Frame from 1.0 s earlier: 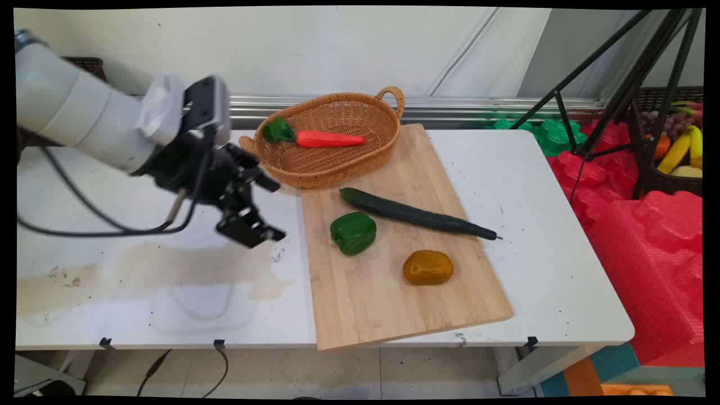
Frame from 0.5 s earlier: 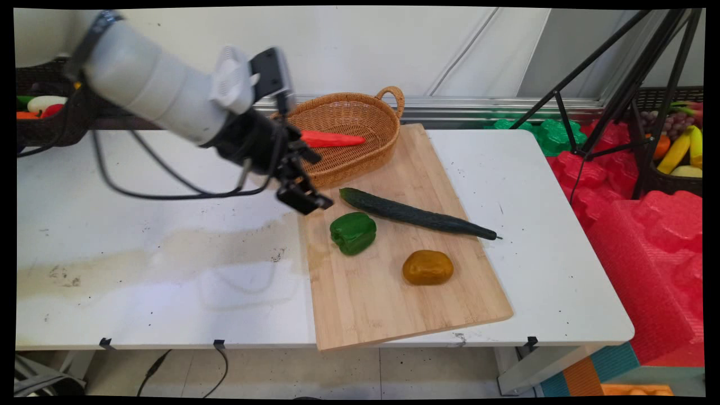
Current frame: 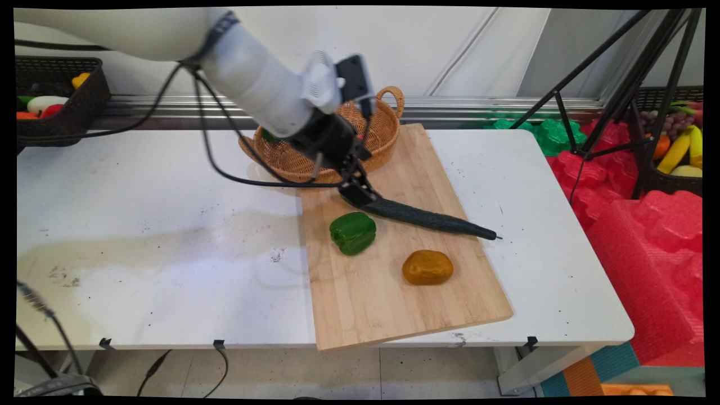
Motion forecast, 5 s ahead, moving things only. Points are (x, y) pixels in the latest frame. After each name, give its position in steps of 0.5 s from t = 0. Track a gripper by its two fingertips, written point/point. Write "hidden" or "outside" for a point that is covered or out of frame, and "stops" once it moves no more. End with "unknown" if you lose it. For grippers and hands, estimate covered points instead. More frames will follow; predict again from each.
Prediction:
dark green cucumber: (414, 215) (414, 215) (414, 215) (414, 215) (414, 214) (428, 192) (417, 139) (404, 87) (353, 64) (341, 95) (340, 119)
black robot gripper: (372, 202)/(367, 156) (394, 219)/(395, 178) (403, 231)/(404, 192) (406, 236)/(407, 201) (409, 224)/(411, 206) (419, 202)/(422, 184) (412, 149)/(410, 133) (404, 97)/(395, 83) (363, 70)/(351, 57) (353, 94)/(340, 84) (351, 115)/(339, 106)

